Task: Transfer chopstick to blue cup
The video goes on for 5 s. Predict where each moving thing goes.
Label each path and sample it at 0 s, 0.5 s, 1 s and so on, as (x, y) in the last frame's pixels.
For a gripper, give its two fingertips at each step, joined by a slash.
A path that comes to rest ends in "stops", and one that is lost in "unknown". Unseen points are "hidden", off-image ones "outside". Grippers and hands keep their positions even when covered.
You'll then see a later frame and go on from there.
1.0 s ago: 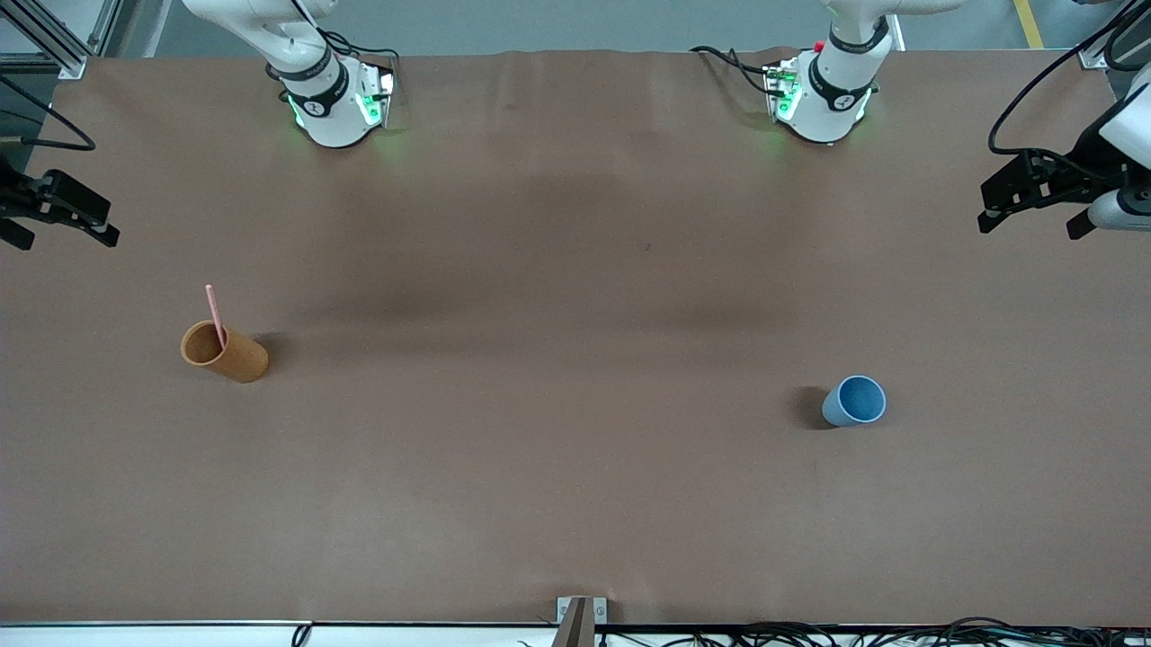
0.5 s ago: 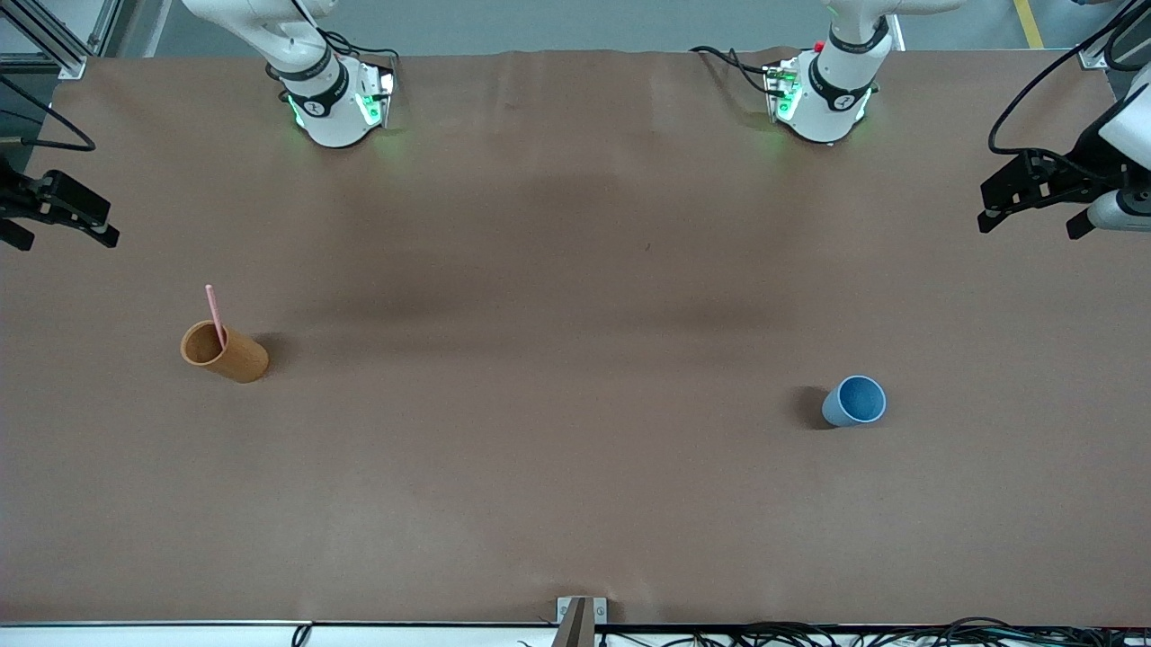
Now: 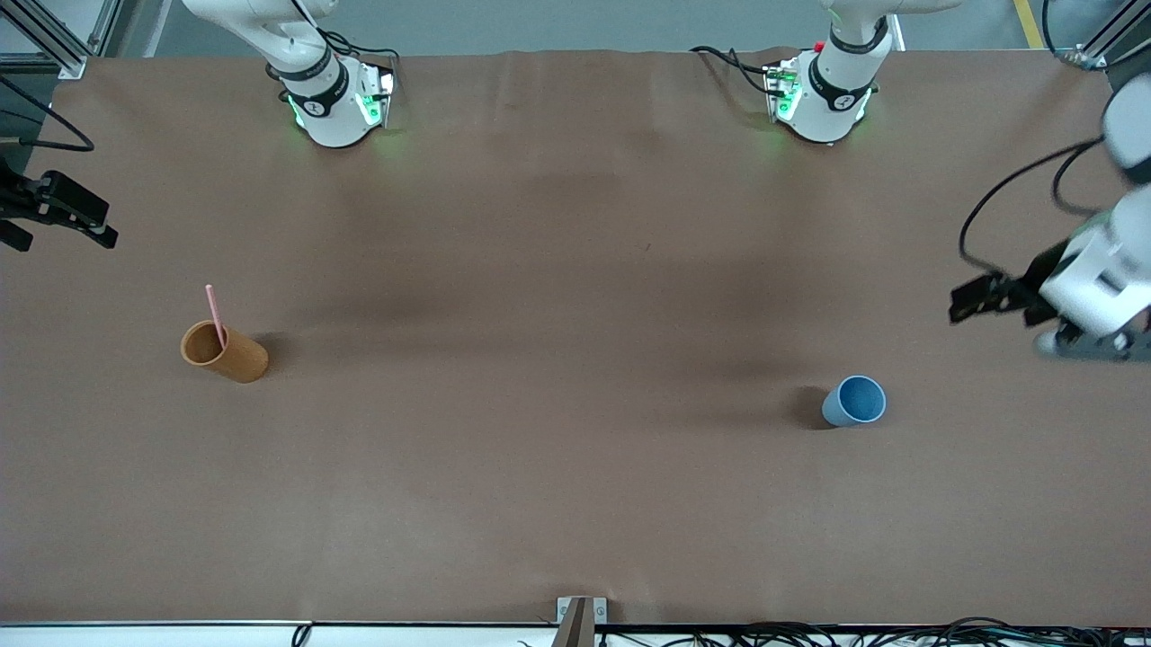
pink chopstick: (219, 329) (219, 329) (219, 329) (219, 329) (219, 329) (219, 329) (219, 329) (219, 329) (212, 323) (188, 305) (164, 287)
blue cup: (854, 401) (854, 401) (853, 406) (851, 410) (808, 394) (664, 354) (608, 341) (598, 341) stops
robot's left gripper: (954, 317)/(1023, 320) (874, 401)/(927, 403) (855, 409)/(904, 411) (861, 412)/(875, 412) (855, 403)/(858, 403) (670, 343)/(673, 342) (603, 334)/(605, 333) (605, 340)/(607, 339) (601, 349)/(622, 342) (707, 353)/(765, 334) (872, 323)/(940, 321)
robot's right gripper: (32, 244)/(111, 242) (33, 250)/(110, 249) (28, 254)/(104, 254) (9, 250)/(82, 255) (68, 282)/(133, 285) (145, 292)/(199, 294) (192, 290)/(230, 291) (201, 292)/(218, 292) (203, 291)/(218, 291) (200, 294)/(205, 295) (127, 259)/(133, 259)

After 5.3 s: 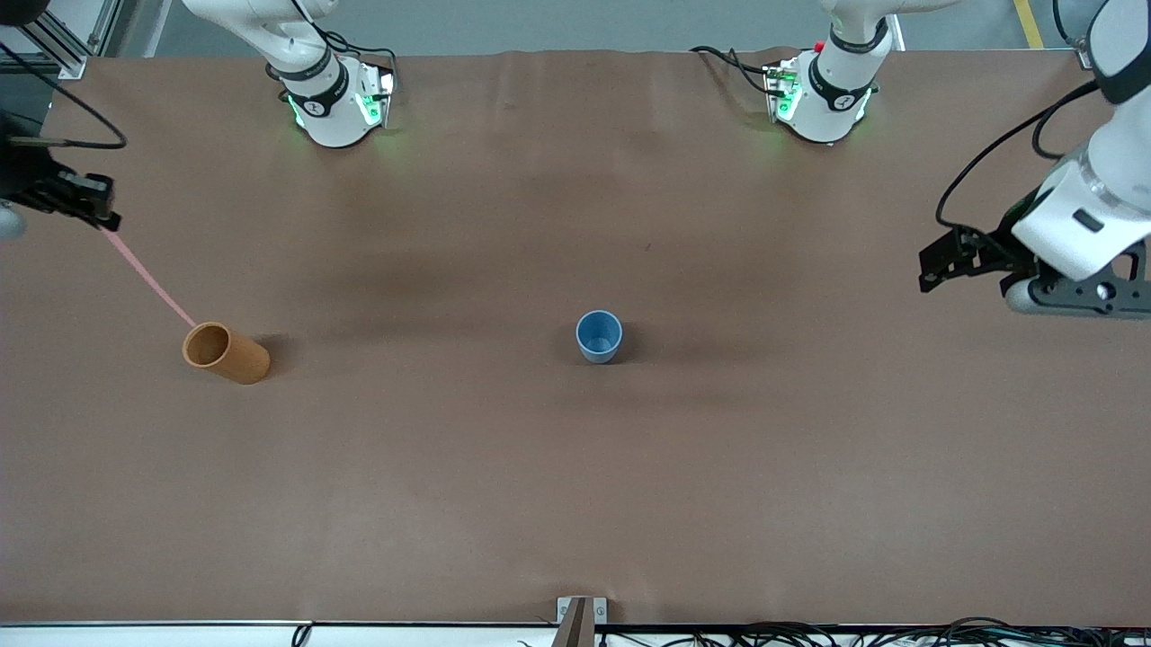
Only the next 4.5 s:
pink chopstick: (147, 275) (337, 284) (489, 287) (575, 292) (587, 301) (593, 310) stops
robot's left gripper: (925, 285)/(999, 290) (952, 239)/(1030, 247) (936, 234)/(1013, 244) (950, 236)/(1027, 244) stops
robot's right gripper: (110, 224)/(118, 225) (321, 234)/(326, 236) (481, 238)/(486, 241) (574, 248)/(579, 250) (587, 258)/(592, 260) (592, 277)/(604, 282) (541, 277)/(591, 295) (346, 289)/(409, 303) (122, 269)/(185, 280) (65, 241)/(138, 250)

